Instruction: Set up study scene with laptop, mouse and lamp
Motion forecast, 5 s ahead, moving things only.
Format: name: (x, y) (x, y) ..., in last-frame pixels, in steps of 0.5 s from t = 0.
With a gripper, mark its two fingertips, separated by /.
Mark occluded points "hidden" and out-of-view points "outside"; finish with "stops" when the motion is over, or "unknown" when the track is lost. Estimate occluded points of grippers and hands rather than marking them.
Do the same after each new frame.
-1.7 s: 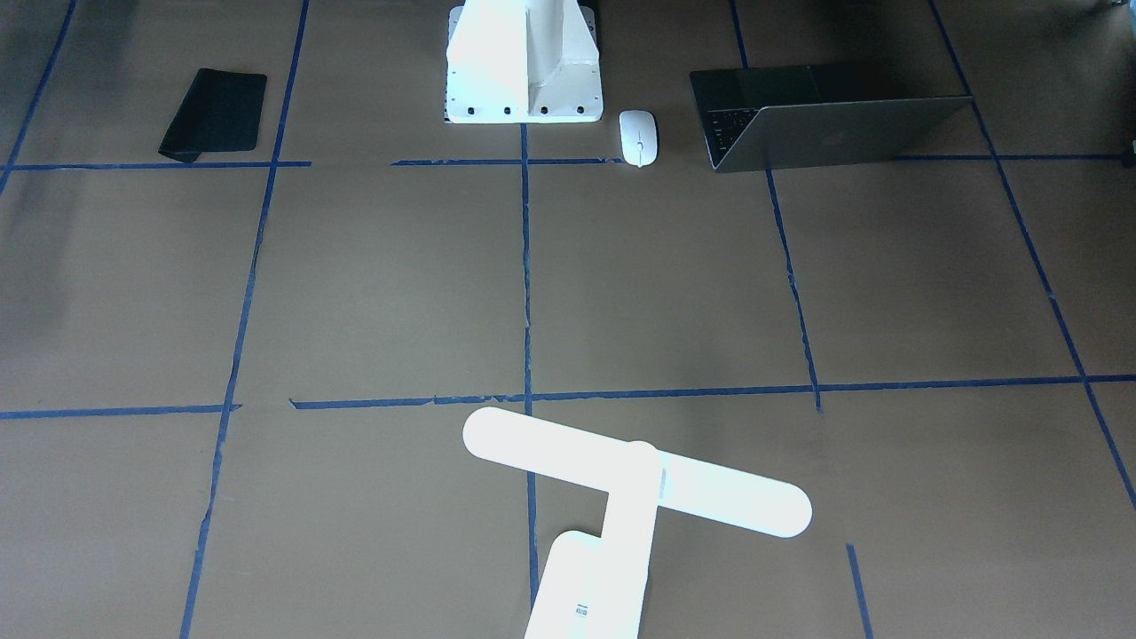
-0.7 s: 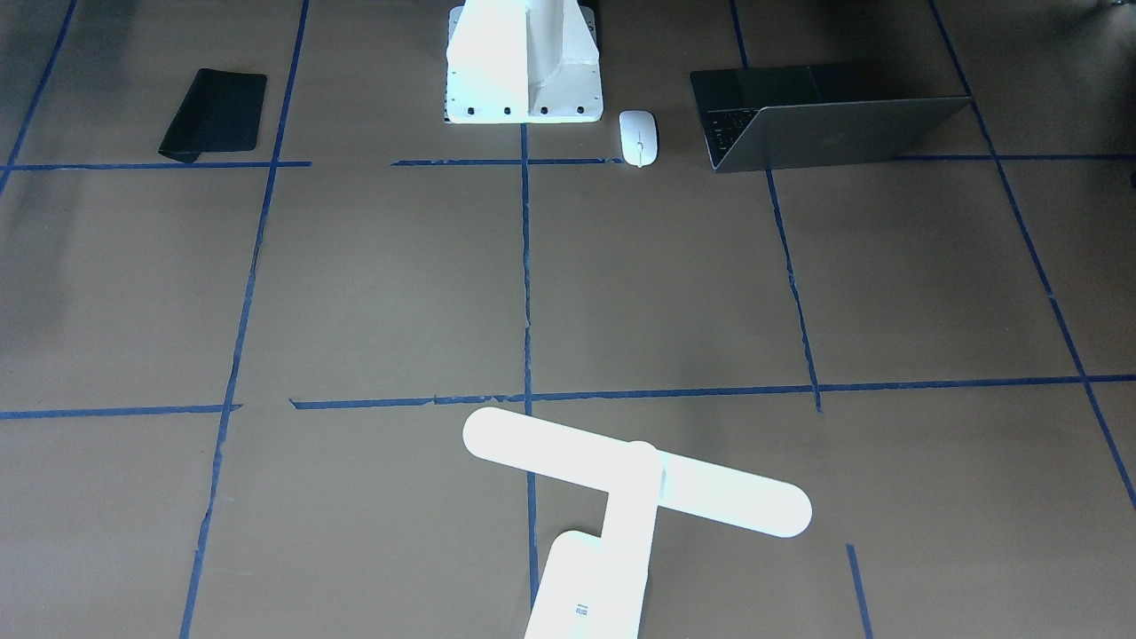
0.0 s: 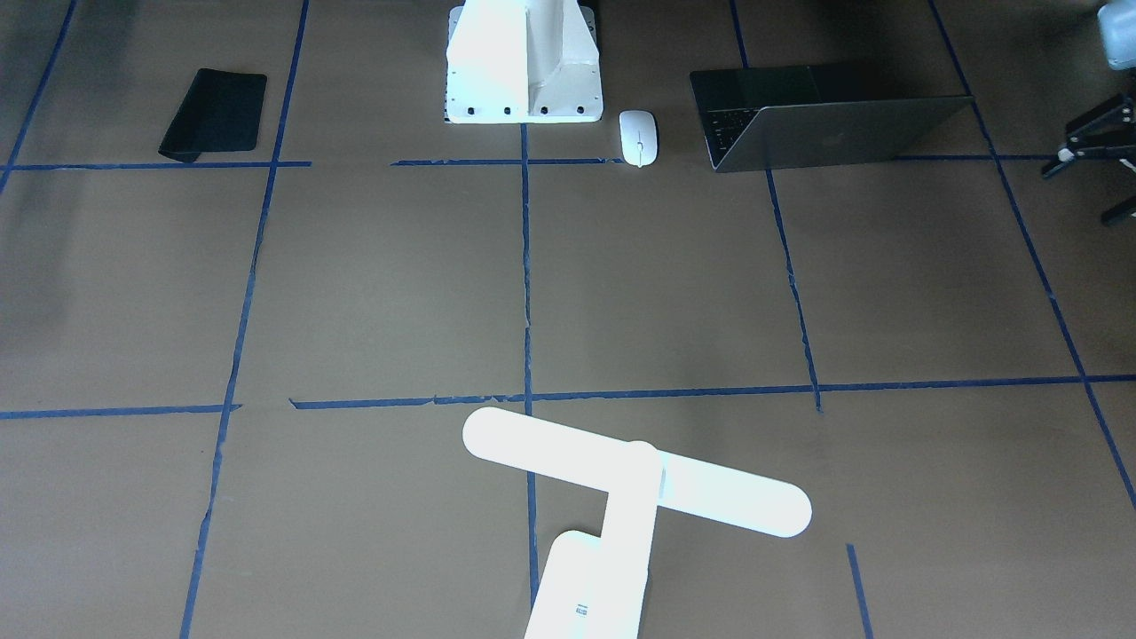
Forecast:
grey laptop: (817, 117) (817, 117) (817, 117) (817, 117) (817, 117) (815, 119) (812, 135) (816, 177) (790, 233) (741, 299) (699, 355)
robot's left gripper: (1104, 219)/(1047, 177) (974, 191)/(927, 134) (872, 152)/(839, 93) (860, 136)/(839, 78) (856, 129)/(844, 91) (840, 121)/(839, 118) (833, 128)/(833, 125) (835, 157)/(835, 153) (810, 220)/(810, 217) (753, 325)/(752, 321) (704, 408)/(704, 404)

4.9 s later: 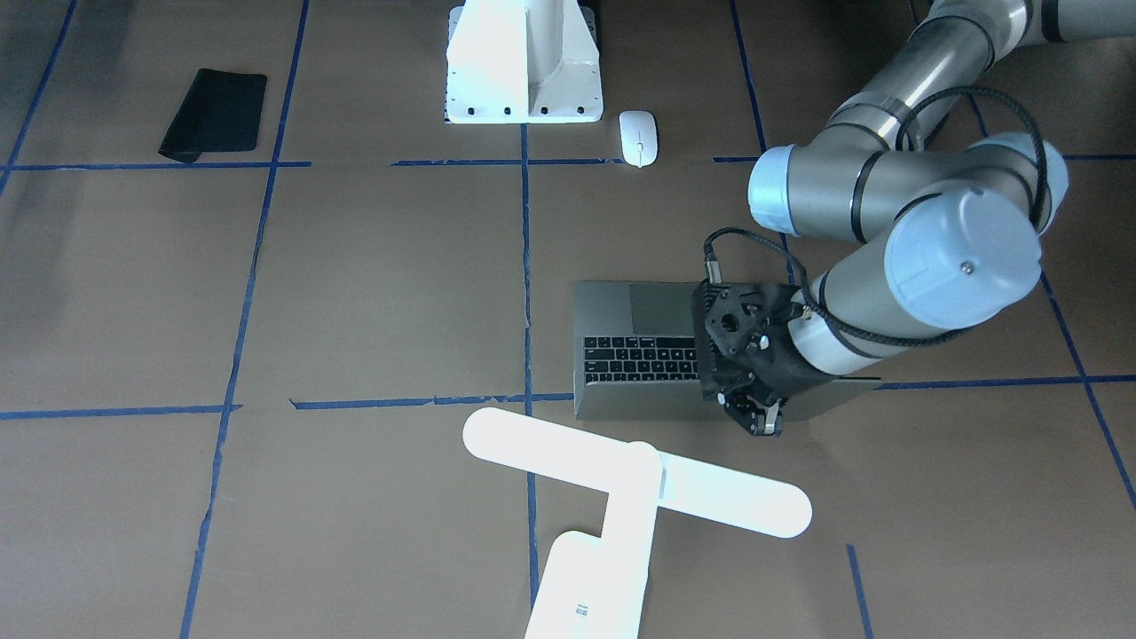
grey laptop: (701, 351) (688, 367) (676, 383) stops
robot's left gripper: (712, 393)/(712, 389) (695, 441)/(694, 437) (703, 457)/(698, 427) (801, 427)/(786, 371) (935, 345)/(882, 280) (1100, 286)/(1033, 259) outside/(1123, 240) outside/(1133, 227) stops
robot's right gripper: outside outside outside outside outside outside outside (50, 161)/outside (136, 142)/(81, 144) (169, 137)/(116, 136) (177, 135)/(127, 134)

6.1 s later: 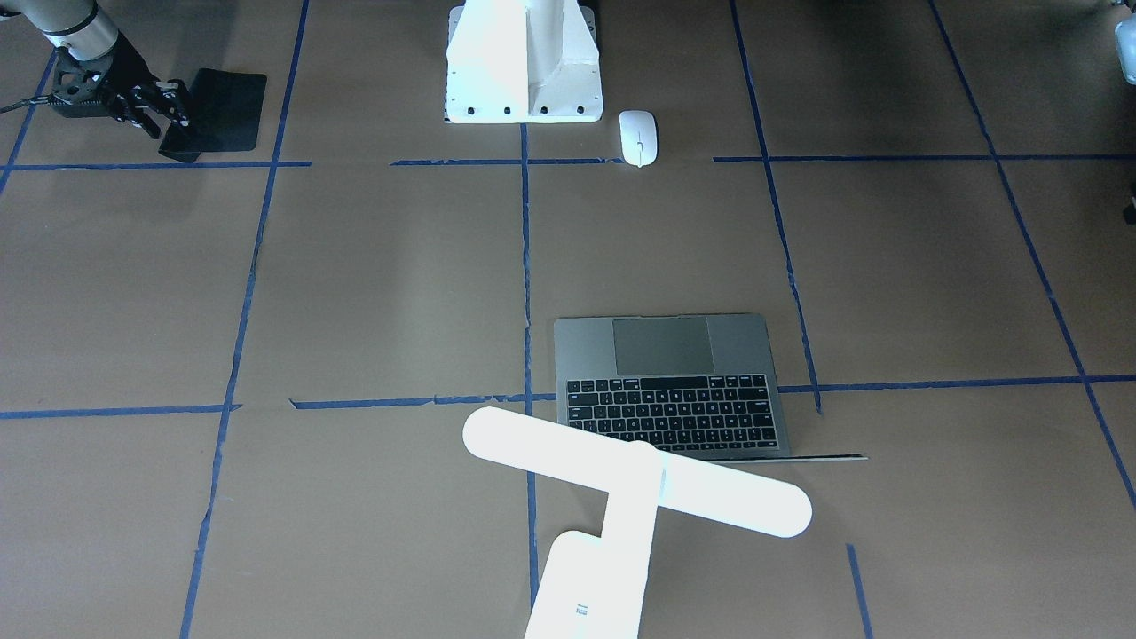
black mouse pad: (217, 114) (232, 117) (260, 131) (316, 171) (372, 242) (429, 314) (485, 386) stops
robot's left gripper: outside/(1129, 218) outside/(1128, 213) outside/(1127, 210) outside/(1127, 210) outside/(1124, 210) outside/(1115, 208) outside/(1112, 209) outside/(1094, 211) (1024, 229)/(961, 207) (867, 189)/(807, 173) (756, 153)/(699, 143)
robot's right gripper: (188, 131)/(155, 132) (177, 134)/(177, 134) (216, 144)/(215, 144) (276, 185)/(275, 185) (371, 280)/(370, 280) (429, 395)/(428, 394) (450, 421)/(446, 419) (407, 422)/(365, 413) (226, 409)/(157, 414) (7, 337)/outside outside

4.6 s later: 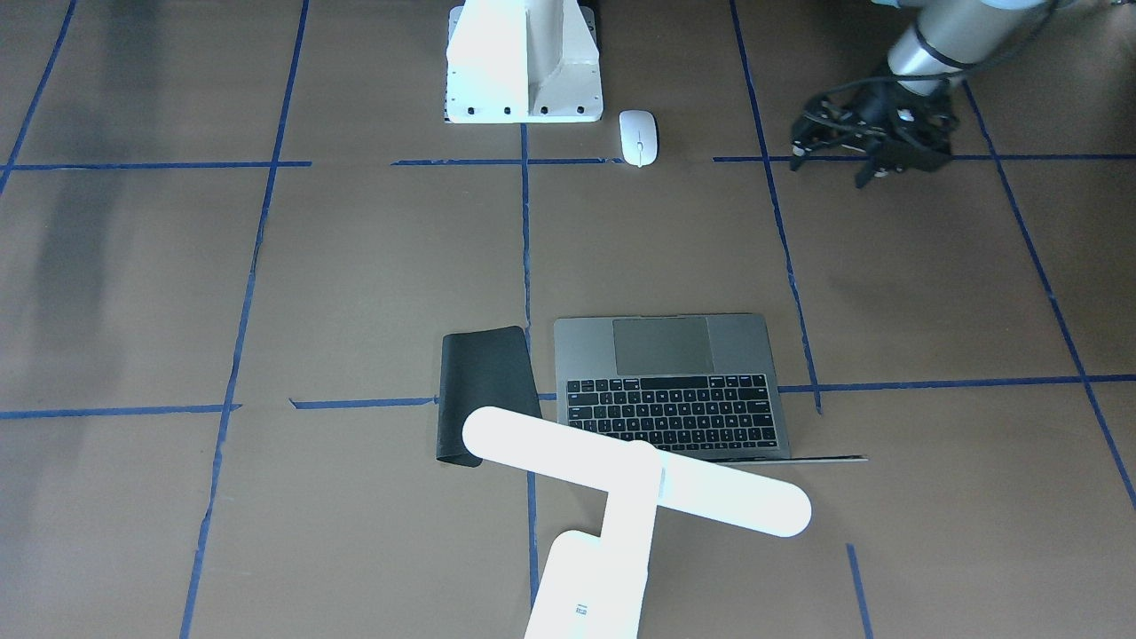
white computer mouse: (637, 137) (637, 137) (637, 137) (637, 137) (637, 137) (627, 144) (583, 188) (525, 279) (489, 337) (468, 372) (465, 376)
robot's left gripper: (851, 183)/(791, 168) (745, 150)/(689, 140) (673, 135)/(622, 128) (656, 144)/(606, 138) (651, 145)/(617, 142) (647, 150)/(612, 146) (596, 194)/(557, 188) (544, 275)/(502, 273) (502, 363)/(459, 362) (492, 376)/(448, 376) (501, 368)/(434, 364)

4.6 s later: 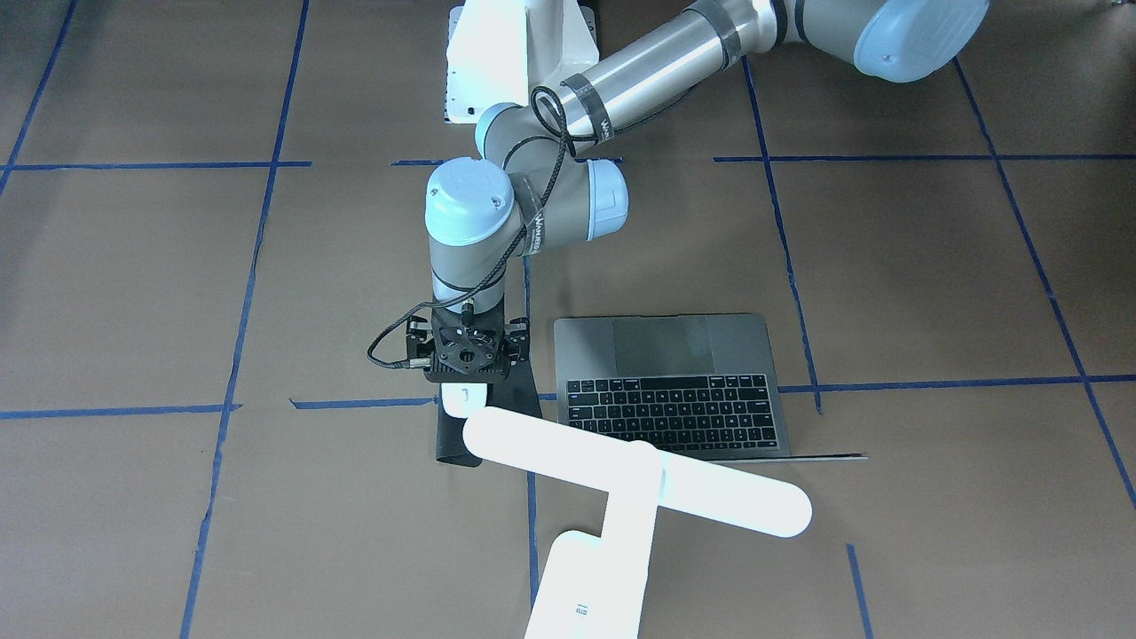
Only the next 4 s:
robot's left gripper: (494, 375)/(445, 375) (502, 367)/(435, 362) (569, 328)/(502, 320) (719, 286)/(652, 270) (941, 260)/(869, 233) outside/(1080, 178) outside/(1131, 157) stops

